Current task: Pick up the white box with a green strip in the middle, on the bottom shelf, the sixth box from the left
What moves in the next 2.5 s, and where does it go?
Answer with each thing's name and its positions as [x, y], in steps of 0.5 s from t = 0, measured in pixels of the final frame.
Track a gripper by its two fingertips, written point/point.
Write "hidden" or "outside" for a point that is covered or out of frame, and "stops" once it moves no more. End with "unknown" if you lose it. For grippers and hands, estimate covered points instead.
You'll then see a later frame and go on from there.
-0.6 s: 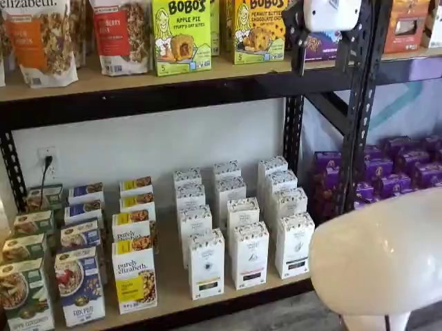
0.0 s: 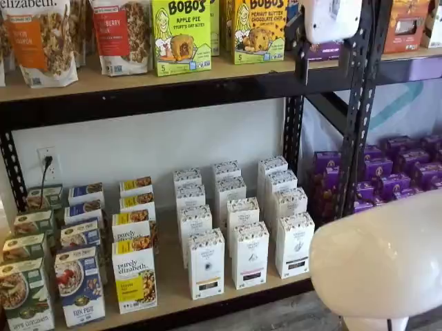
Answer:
black two-finger gripper: [305, 85]/[345, 79] [304, 122]/[338, 118] [302, 158]/[331, 157] [300, 192]/[322, 192] [293, 213]/[311, 211] [283, 230]/[298, 228]

